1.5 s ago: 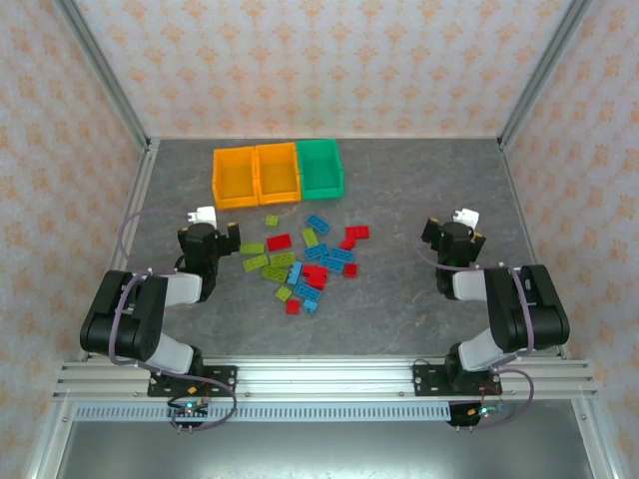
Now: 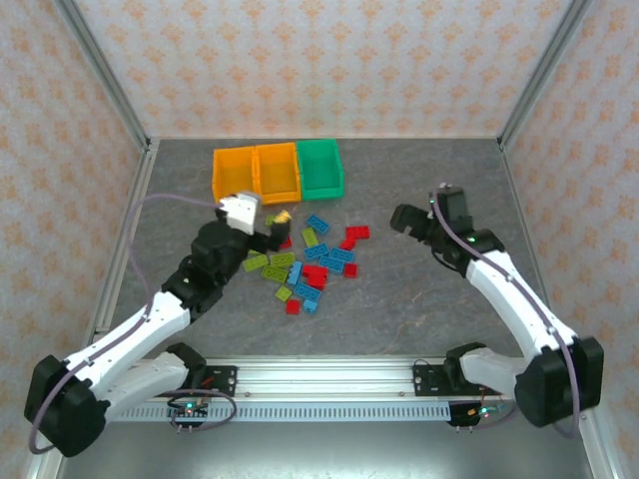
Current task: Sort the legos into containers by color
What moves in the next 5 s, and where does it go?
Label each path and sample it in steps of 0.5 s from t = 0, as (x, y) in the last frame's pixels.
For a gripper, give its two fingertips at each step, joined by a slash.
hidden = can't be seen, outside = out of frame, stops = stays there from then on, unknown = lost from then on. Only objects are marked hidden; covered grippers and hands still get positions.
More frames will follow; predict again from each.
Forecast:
red lego brick: (357, 232) (357, 232) (357, 232) (357, 232) (340, 209) (323, 186) (315, 178) stops
robot's left gripper: (245, 199)/(283, 212) (287, 247)/(313, 278) (282, 246)/(310, 276) (266, 239)/(299, 262) (213, 236)/(253, 234) (206, 240)/(246, 235) (208, 235)/(246, 228) (257, 220)/(288, 219) (263, 220)/(285, 220) (264, 225)/(274, 224) (268, 153)/(278, 151)
robot's right gripper: (401, 216)/(434, 229) (355, 233)/(388, 240) (345, 231)/(371, 231) (350, 226)/(369, 227) (317, 161)/(335, 166) (312, 154)/(333, 161) (317, 160)/(341, 167) (347, 240)/(379, 240) (355, 255)/(388, 258) (356, 252)/(390, 257) (361, 244)/(394, 251)

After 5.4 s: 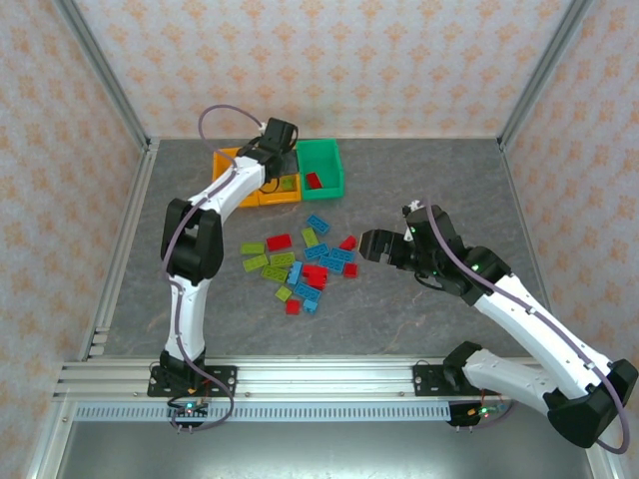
blue lego brick: (318, 224) (318, 224) (318, 224) (318, 224) (318, 224) (318, 225) hidden hidden (242, 173) stops
robot's left gripper: (271, 164)/(288, 161) (252, 200)/(275, 191) (263, 246)/(290, 239) (303, 226)/(329, 215) (310, 222)/(327, 217) (312, 222)/(322, 221) (280, 170)/(290, 169) (230, 174)/(243, 172) (230, 164)/(246, 161) (297, 258)/(314, 271) (282, 254)/(308, 276)
robot's right gripper: (366, 242)/(400, 249) (364, 242)/(397, 249) (362, 246)/(396, 253) (362, 245)/(396, 253) (365, 245)/(399, 253) (365, 245)/(399, 253) (371, 242)/(405, 251) (372, 244)/(406, 252) (366, 245)/(401, 254) (340, 236)/(366, 245) (346, 241)/(354, 244)

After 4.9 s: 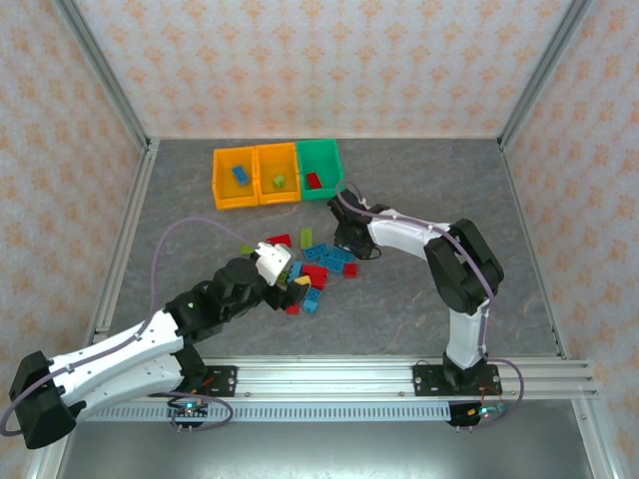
green lego brick: (307, 237) (307, 237) (307, 237) (307, 237) (307, 237) hidden hidden hidden (284, 186) stops
robot's left gripper: (283, 256)/(307, 277) (251, 244)/(288, 259) (229, 242)/(268, 248) (245, 233)/(282, 235) (300, 219)/(322, 218) (296, 234)/(313, 233) (301, 233)/(310, 232) (277, 155)/(286, 152) (267, 160)/(283, 156) (225, 220)/(243, 211) (232, 256)/(260, 247)
robot's right gripper: (344, 242)/(354, 246) (324, 189)/(331, 190) (313, 168)/(326, 167) (327, 179)/(347, 178) (374, 230)/(402, 231) (374, 238)/(402, 239) (372, 238)/(400, 240) (377, 233)/(405, 237) (382, 233)/(410, 237) (370, 233)/(398, 237) (364, 235)/(392, 239)

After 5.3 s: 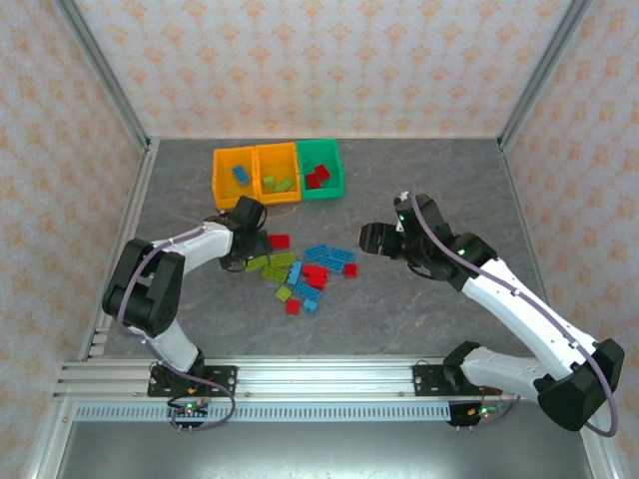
blue lego brick: (316, 251) (316, 251) (316, 251) (316, 251) (316, 251) (316, 251) hidden (313, 255) (276, 225) (236, 193) (160, 315)
robot's left gripper: (233, 258)/(261, 248) (236, 253)/(259, 246) (238, 234)/(259, 226) (261, 164)/(281, 155) (260, 162)/(287, 152) (247, 202)/(281, 202) (227, 239)/(266, 248) (225, 242)/(264, 256) (216, 241)/(256, 253) (196, 241)/(237, 246) (189, 241)/(231, 241)
robot's right gripper: (366, 235)/(394, 240) (366, 235)/(394, 239) (366, 235)/(394, 239) (365, 236)/(393, 240) (366, 235)/(395, 240) (330, 253)/(358, 251) (302, 255)/(331, 246) (302, 254)/(322, 247) (297, 237)/(315, 231) (243, 179)/(260, 175) (233, 179)/(250, 172)

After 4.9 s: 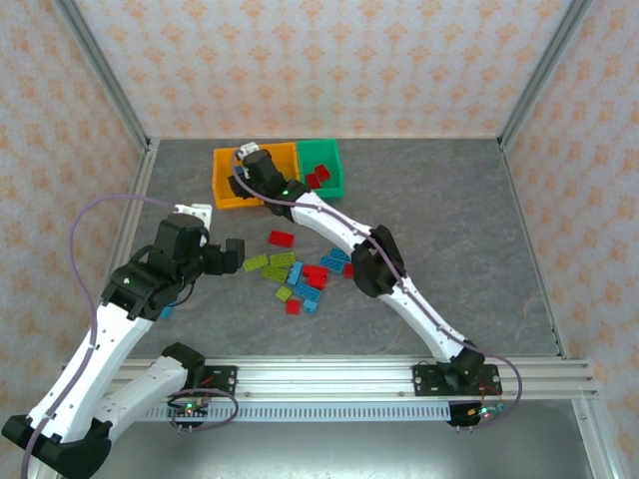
blue lego brick: (163, 310) (145, 343) (145, 343) hidden hidden (177, 292) (228, 194) (244, 184) stops
robot's left gripper: (194, 240)/(236, 243) (178, 265)/(209, 238) (132, 337)/(140, 299) (138, 365)/(140, 328) (139, 346)/(142, 329) (164, 289)/(168, 279) (219, 181)/(227, 174) (223, 169)/(238, 161) (214, 201)/(236, 196) (205, 239)/(243, 246) (205, 251)/(244, 259)
robot's right gripper: (234, 179)/(249, 172) (253, 190)/(274, 182) (269, 215)/(293, 206) (270, 214)/(296, 205) (271, 209)/(298, 200) (288, 223)/(315, 216) (302, 226)/(330, 222) (306, 229)/(335, 226) (286, 246)/(311, 234) (271, 239)/(289, 227) (285, 235)/(291, 231)

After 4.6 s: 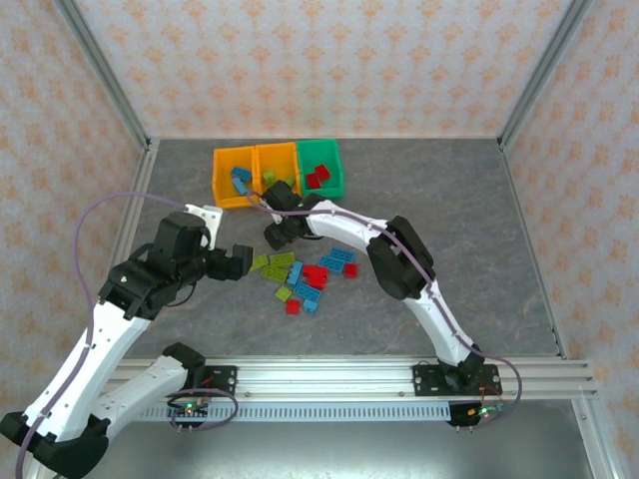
red lego brick: hidden hidden (297, 192) hidden hidden (316, 169) stops
green lego brick: (275, 273) (275, 273) (275, 273) (275, 273) (275, 273) hidden hidden hidden hidden (283, 181) (283, 182)
robot's left gripper: (206, 242)/(246, 250) (204, 251)/(243, 259) (199, 250)/(239, 255) (197, 250)/(237, 254) (208, 263)/(235, 250) (260, 282)/(279, 271) (269, 279)/(283, 271) (269, 259)/(277, 256) (277, 161)/(284, 158) (263, 167)/(282, 163) (241, 233)/(266, 239)
robot's right gripper: (275, 239)/(291, 228) (286, 235)/(291, 232) (309, 159)/(315, 159) (309, 166)/(326, 165) (331, 202)/(354, 200) (336, 235)/(359, 234) (335, 236)/(358, 236) (335, 235)/(358, 236) (341, 235)/(364, 235) (347, 242)/(371, 243) (311, 279)/(338, 280)

